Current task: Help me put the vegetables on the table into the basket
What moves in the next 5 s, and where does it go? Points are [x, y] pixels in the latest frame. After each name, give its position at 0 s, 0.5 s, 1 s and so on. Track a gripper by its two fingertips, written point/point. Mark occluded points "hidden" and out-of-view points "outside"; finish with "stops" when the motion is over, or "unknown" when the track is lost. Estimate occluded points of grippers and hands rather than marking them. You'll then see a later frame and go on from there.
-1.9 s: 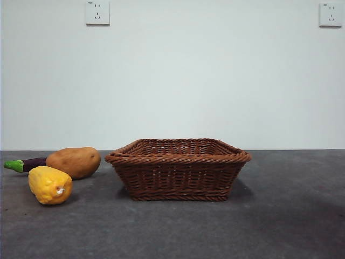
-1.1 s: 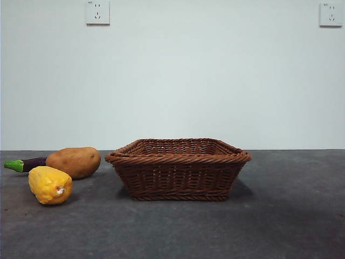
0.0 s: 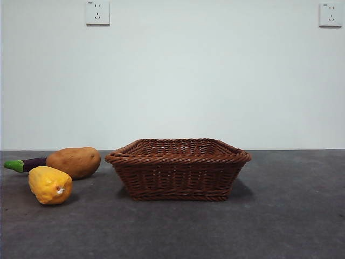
brown wicker basket: [178, 169] [178, 169] [178, 169] [178, 169] [178, 169] [184, 170] [199, 137] [221, 58] [232, 42] [231, 42] [234, 52]
yellow corn cob: [50, 185] [50, 185] [50, 185] [50, 185] [50, 185] [50, 185] [50, 185] [50, 185] [50, 185] [53, 186] [40, 110]
left gripper: outside outside outside outside outside outside [18, 23]/[0, 40] [51, 86]/[6, 108] [77, 161]/[13, 182] [75, 180]/[34, 190] [62, 106]/[30, 109]
right gripper: outside outside outside outside [207, 118]/[244, 134] [208, 153]/[232, 161] [220, 120]/[228, 120] [238, 36]/[246, 35] [245, 19]/[253, 18] [244, 19]/[251, 18] [246, 29]/[254, 28]

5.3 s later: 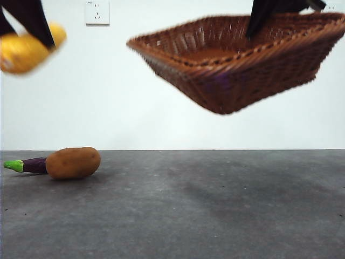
brown wicker basket: [236, 59] [200, 107] [207, 112] [201, 105] [237, 103] [244, 56] [244, 59] [243, 58] [243, 85] [234, 116] [210, 118]
yellow corn cob: [29, 50] [74, 8] [153, 82] [182, 103] [201, 110] [225, 54] [231, 59] [230, 59] [227, 89] [214, 122] [184, 121]
brown potato: [73, 163] [73, 163] [73, 163] [73, 163] [73, 163] [73, 163] [73, 163] [71, 163] [78, 93] [116, 26] [194, 66]
left gripper: [53, 47]/[23, 47] outside [175, 81]/[146, 86] [185, 72]/[148, 97] [121, 0]/[81, 15] [91, 113]/[72, 109] [89, 153]/[74, 149] [86, 166]/[73, 160] [95, 93]/[79, 89] [135, 21]/[114, 21] [216, 63]/[189, 66]
right gripper: [249, 37]/[256, 36] [208, 82]/[216, 79] [211, 84]/[220, 81] [207, 80]/[215, 78] [240, 84]/[249, 81] [258, 37]/[266, 35] [258, 39]/[266, 38] [257, 38]/[265, 37] [253, 66]/[261, 64] [240, 96]/[249, 94] [216, 95]/[225, 92]

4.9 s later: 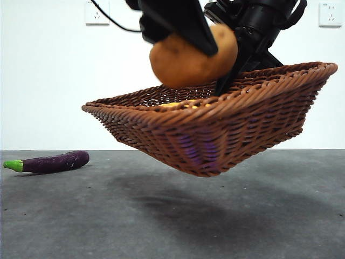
brown wicker basket: [211, 118] [207, 118] [209, 121] [211, 120] [208, 120] [207, 124] [202, 132] [188, 132] [188, 134] [180, 131] [184, 121]
yellow corn cob: [186, 121] [179, 121] [180, 128] [182, 127] [180, 126] [179, 129] [178, 134] [170, 129] [169, 130] [156, 126] [135, 119]
brown potato: [194, 57] [195, 90] [201, 105] [203, 104] [202, 103] [201, 107] [195, 113] [181, 111] [183, 113] [178, 109] [179, 102]
purple eggplant: [49, 163] [49, 163] [49, 163] [49, 163] [49, 163] [48, 107] [69, 21] [113, 70] [120, 107] [115, 109] [129, 102]
left gripper: [214, 53]/[189, 56] [220, 87]/[192, 90] [195, 61]/[169, 76] [92, 108]/[68, 110] [68, 157]/[53, 153] [60, 113]/[51, 108] [82, 30]/[71, 25] [130, 81]/[120, 76] [139, 92]/[127, 96] [131, 47]/[119, 67] outside
right gripper: [217, 96]/[225, 93] [216, 93]/[224, 90] [216, 93]/[225, 91] [218, 94]/[227, 91] [217, 93]/[225, 90] [216, 97]/[224, 94] [210, 105]/[219, 102] [199, 104]/[207, 102] [199, 104]/[207, 102] [194, 101]/[202, 99] [203, 92]/[210, 90]

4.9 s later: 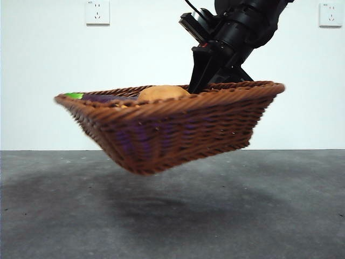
brown wicker basket: [169, 125] [286, 97] [296, 146] [294, 169] [290, 171] stops
yellow corn cob: [135, 119] hidden [268, 149] [270, 168] stops
brown potato: [164, 105] [280, 84] [296, 137] [294, 159] [293, 161] stops
purple eggplant: [113, 104] [238, 89] [258, 127] [261, 150] [258, 152] stops
right gripper: [189, 95]/[196, 93] [302, 73]/[309, 72] [313, 125]/[320, 125] [317, 157]/[325, 157] [298, 146]/[327, 154] [319, 66]/[339, 79] outside outside outside outside outside

